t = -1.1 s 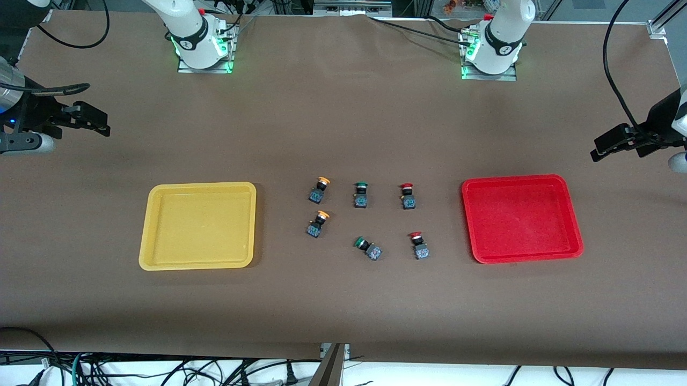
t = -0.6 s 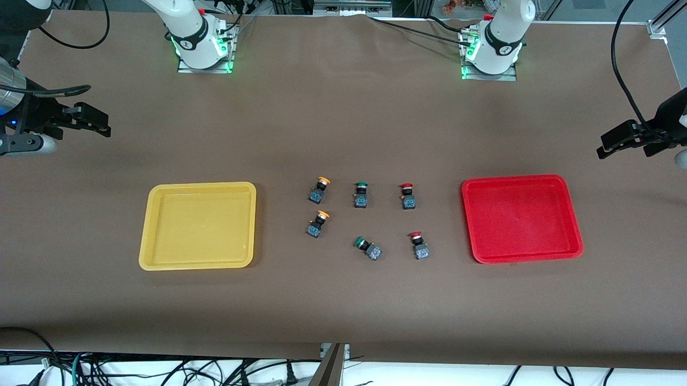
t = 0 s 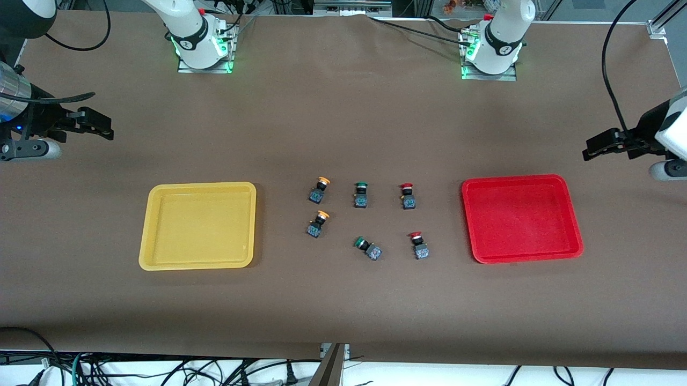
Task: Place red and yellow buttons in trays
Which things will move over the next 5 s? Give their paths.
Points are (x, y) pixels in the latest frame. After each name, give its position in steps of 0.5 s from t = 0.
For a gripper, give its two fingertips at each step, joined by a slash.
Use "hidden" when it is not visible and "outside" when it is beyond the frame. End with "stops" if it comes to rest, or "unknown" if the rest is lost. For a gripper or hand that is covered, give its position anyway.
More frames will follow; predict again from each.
yellow-capped push button: (317, 223) (317, 223) (317, 223) (317, 223) (312, 224) (301, 226) (289, 227) (257, 228) (194, 227) (176, 226) (178, 224)
red-capped push button: (420, 246) (420, 246) (420, 246) (420, 246) (431, 245) (459, 242) (487, 240) (501, 236) (496, 232) stops
robot's left gripper: (584, 156)/(625, 155) (516, 165)/(554, 166) (433, 218)/(465, 217) (413, 246)/(441, 244) (408, 241)/(432, 240) (416, 246)/(428, 245) (450, 240)/(463, 239) (503, 229)/(515, 227) (484, 230)/(504, 228) (450, 213)/(479, 211) (400, 197)/(427, 194)
robot's right gripper: (67, 139)/(110, 136) (84, 155)/(124, 152) (141, 194)/(177, 198) (238, 221)/(267, 230) (293, 227)/(318, 239) (302, 228)/(326, 237) (308, 232)/(319, 236) (227, 241)/(240, 243) (170, 235)/(183, 235) (167, 231)/(184, 232) (195, 226)/(225, 231)

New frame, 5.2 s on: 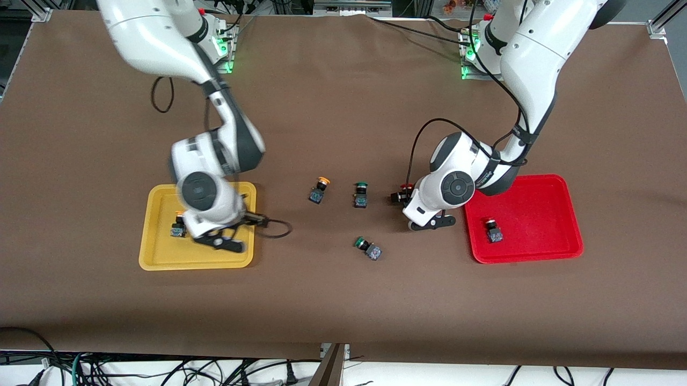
yellow-capped push button: (319, 190) (319, 190) hidden hidden (221, 216) stops
red-capped push button: (408, 196) hidden (453, 198) (523, 202) (522, 217) stops
robot's left gripper: (399, 198)/(425, 194) (405, 196)/(417, 195) (442, 202)/(454, 201) (521, 199)/(533, 200) (515, 219)/(529, 219) (537, 218)/(569, 217) (600, 175)/(639, 170) (586, 162)/(629, 161) (585, 125)/(628, 125) (592, 130)/(635, 128) (592, 129)/(635, 128)
robot's right gripper: (231, 216)/(261, 224) (291, 205)/(317, 217) (307, 199)/(328, 208) (303, 208)/(314, 212) (223, 232)/(236, 233) (207, 226)/(226, 228) (155, 224)/(190, 225) (112, 182)/(152, 181) (79, 140)/(121, 140) (59, 117)/(102, 118) (65, 121)/(107, 122)

